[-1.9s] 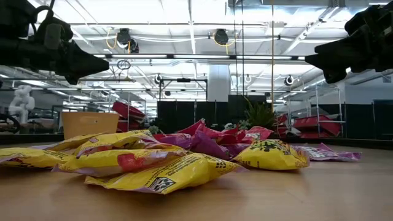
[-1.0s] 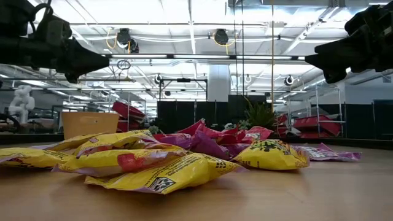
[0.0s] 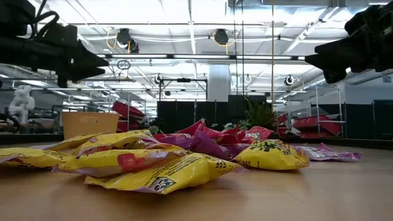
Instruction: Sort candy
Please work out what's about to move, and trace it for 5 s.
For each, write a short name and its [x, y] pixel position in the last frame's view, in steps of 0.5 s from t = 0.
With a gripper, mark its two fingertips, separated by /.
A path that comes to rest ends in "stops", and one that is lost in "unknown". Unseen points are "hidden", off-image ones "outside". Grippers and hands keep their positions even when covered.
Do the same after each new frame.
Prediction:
orange plastic basket: [90, 126] [90, 126] [90, 126] [90, 126] [90, 126] [93, 125] [98, 123] [115, 117] [127, 114] [127, 117] [121, 116]
robot's left gripper: [105, 72]/[109, 65] [100, 63]/[108, 59] [114, 83]/[119, 83] [105, 102]/[109, 105] [102, 113]/[105, 117] [93, 125]/[95, 127] [77, 118]/[77, 118] [91, 103]/[91, 103] [96, 101]/[96, 101] [85, 111]/[86, 112] [78, 109]/[79, 109]

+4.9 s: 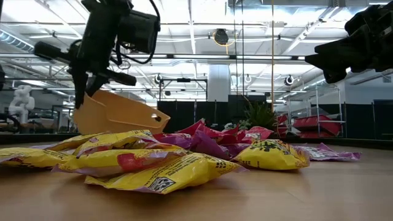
orange plastic basket: [120, 115] [127, 121] [130, 125] [132, 125] [132, 125] [132, 125] [132, 125] [128, 125] [122, 126] stops
robot's left gripper: [77, 108]/[78, 108] [88, 110]/[93, 111] [91, 109]/[102, 111] [91, 96]/[100, 99] [113, 102]/[120, 104] [124, 105]/[129, 106] [121, 116]/[126, 116] [115, 125]/[116, 125] [95, 124]/[96, 124] [98, 124]/[99, 125] [98, 124]/[101, 125]

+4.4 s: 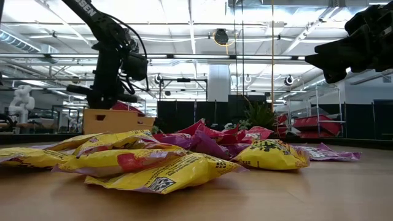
orange plastic basket: [118, 126] [120, 126] [121, 126] [122, 126] [122, 126] [122, 126] [122, 126] [122, 125] [125, 124] stops
robot's left gripper: [97, 124]/[97, 124] [98, 124]/[100, 125] [98, 124]/[101, 125] [98, 125]/[101, 125] [98, 124]/[101, 125] [98, 124]/[101, 124] [98, 124]/[101, 124] [97, 123]/[100, 124] [102, 116]/[105, 116] stops

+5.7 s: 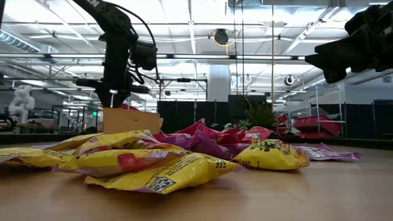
robot's left gripper: [107, 116]/[113, 117] [106, 112]/[116, 114] [114, 81]/[123, 83] [134, 39]/[143, 40] [143, 47]/[151, 47] [145, 72]/[151, 74] [168, 75]/[170, 71] [148, 66]/[148, 64] [129, 69]/[126, 67] [108, 89]/[104, 87] [106, 91]/[101, 88]
robot's right gripper: [314, 50]/[306, 59] [314, 50]/[306, 59] [314, 50]/[306, 59] [314, 50]/[306, 59] [314, 50]/[306, 59] [314, 38]/[306, 51] [302, 54]/[302, 66] [312, 69]/[321, 77] [338, 82]/[354, 89] [359, 68]/[382, 74] outside

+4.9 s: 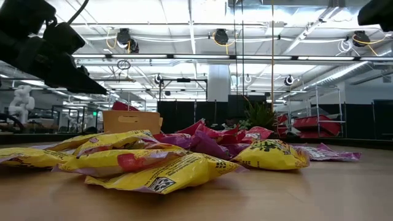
teal plastic basket: hidden hidden hidden [305, 69] [217, 92] [201, 116] [201, 119] [200, 121] [200, 123] [200, 125] [202, 126]
purple candy bag: [325, 153] [325, 153] [325, 153] [325, 153] [325, 153] [325, 153] [325, 153] [327, 153] [331, 153] [334, 153] [335, 153]
robot's right gripper: outside outside outside [281, 62]/[281, 62] [180, 74]/[180, 74] [176, 116]/[176, 116] [173, 115]/[173, 115] [178, 120]/[178, 120] [174, 132]/[174, 132] [174, 130]/[175, 130] [168, 127]/[175, 129]

